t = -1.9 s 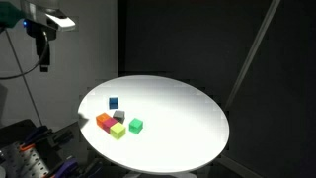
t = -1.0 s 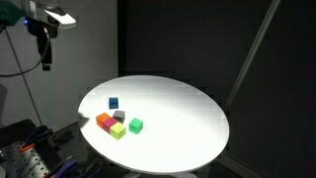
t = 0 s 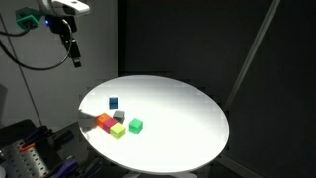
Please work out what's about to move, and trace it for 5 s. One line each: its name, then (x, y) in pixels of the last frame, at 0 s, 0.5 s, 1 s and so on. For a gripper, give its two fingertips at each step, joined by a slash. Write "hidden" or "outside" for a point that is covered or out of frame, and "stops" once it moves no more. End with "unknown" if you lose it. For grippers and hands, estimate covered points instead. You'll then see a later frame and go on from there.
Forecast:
gripper: (77, 68)/(72, 58) (90, 71)/(84, 62) (96, 77)/(90, 68) (100, 83)/(94, 74) (107, 91)/(101, 81) (117, 98)/(112, 87) (125, 103)/(120, 92) (128, 105)/(125, 94) (126, 103)/(122, 93) (121, 99)/(116, 91) (118, 98)/(112, 90)

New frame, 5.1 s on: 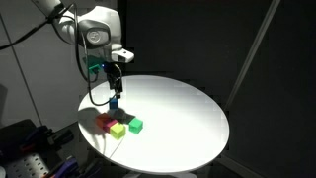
gripper: (118, 98)/(112, 90) (117, 99)/(111, 90) (111, 100)/(105, 92) (108, 102)/(101, 94) (107, 106)/(100, 98) (106, 109)/(98, 101) (106, 109)/(98, 101) (107, 108)/(99, 100) (107, 106)/(99, 99) (105, 109)/(97, 102) (107, 109)/(99, 102)

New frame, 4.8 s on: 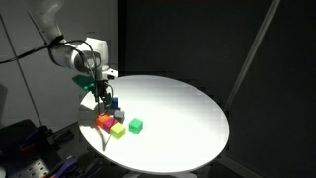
orange cube: (103, 120) (103, 120) (103, 120) (103, 120) (103, 120) (103, 120) (102, 121) (101, 122) (98, 123) (96, 125) (95, 125)
gripper: (106, 109)/(98, 102) (108, 108)/(100, 101) (110, 109)/(102, 102) (111, 111)/(102, 104) (110, 113)/(102, 106) (110, 113)/(102, 106) (109, 114)/(101, 107) (107, 116)/(98, 109) (104, 117)/(96, 109) (101, 118)/(93, 110) (100, 118)/(92, 110)

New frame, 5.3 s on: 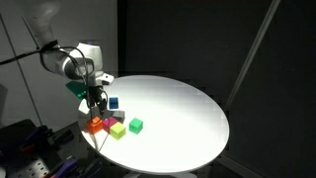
gripper: (102, 115)/(93, 107) (102, 112)/(94, 104) (106, 112)/(99, 104) (113, 115)/(107, 105) (121, 120)/(117, 109) (128, 119)/(124, 108) (130, 120)/(126, 109) (130, 120)/(126, 109) (129, 122)/(125, 110) (129, 124)/(125, 112) (129, 127)/(125, 115)

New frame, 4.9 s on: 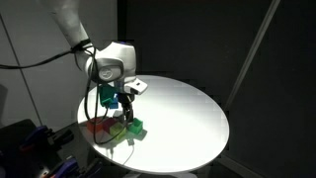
gripper: (129, 126)/(125, 115) (129, 129)/(126, 117) (130, 130)/(126, 118) (130, 131)/(126, 119) (130, 132)/(126, 121) (129, 133)/(125, 122) (129, 134)/(126, 123) (129, 135)/(125, 124) (128, 136)/(125, 125) (127, 138)/(123, 126) (124, 139)/(120, 127)

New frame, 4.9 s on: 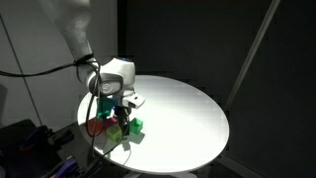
gripper: (124, 139)/(121, 127) (121, 140)/(118, 127) (119, 140)/(116, 127) (116, 139)/(114, 126) (113, 136)/(111, 123) (112, 134)/(110, 121) (116, 130)/(114, 117) (122, 128)/(119, 116) (127, 131)/(123, 119) (128, 132)/(125, 121) (128, 134)/(125, 122)

